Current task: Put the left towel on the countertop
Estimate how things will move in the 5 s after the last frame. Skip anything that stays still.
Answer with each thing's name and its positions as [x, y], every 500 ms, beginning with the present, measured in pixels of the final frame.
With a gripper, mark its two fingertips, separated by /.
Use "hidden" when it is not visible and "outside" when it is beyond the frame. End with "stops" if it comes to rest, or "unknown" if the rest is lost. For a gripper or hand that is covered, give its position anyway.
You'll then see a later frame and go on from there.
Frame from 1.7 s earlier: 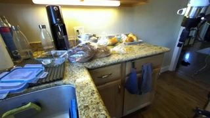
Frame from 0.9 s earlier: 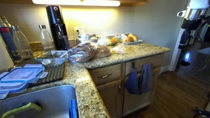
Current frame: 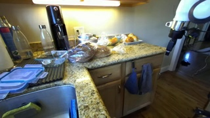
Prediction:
gripper: [170, 51]/[167, 55] [160, 57]/[158, 61] [159, 57]/[157, 62] [157, 61]/[154, 66] [150, 67]/[147, 71] [146, 69]/[143, 73] [146, 71]/[143, 75] [144, 75]/[141, 79] [144, 75]/[142, 80] [143, 75]/[141, 80] [141, 76]/[138, 81]

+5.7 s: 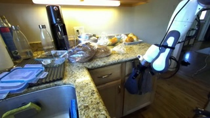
dark blue towel with loop: [132, 83] [131, 84] [135, 83] [137, 83] [138, 82] [139, 81] [140, 78] [141, 72] [143, 65] [141, 58] [140, 53]
gripper: [135, 75]/[133, 78] [133, 76]/[133, 78] [137, 77]/[137, 78] [138, 76]/[138, 77] [137, 73]/[137, 74] [139, 74]/[139, 74] [141, 70]/[140, 71] [142, 65]/[142, 65] [143, 57]/[143, 58] [142, 50]/[142, 51] [139, 43]/[139, 43]

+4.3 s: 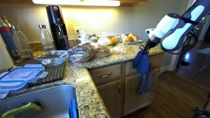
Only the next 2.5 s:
dark blue towel with loop: [141, 62] [141, 54] [140, 52] [138, 50] stops
gripper: [143, 53]/[143, 54] [141, 46]/[141, 47] [138, 41]/[138, 41] [135, 43]/[135, 45] [136, 42]/[136, 47] [135, 41]/[135, 47]

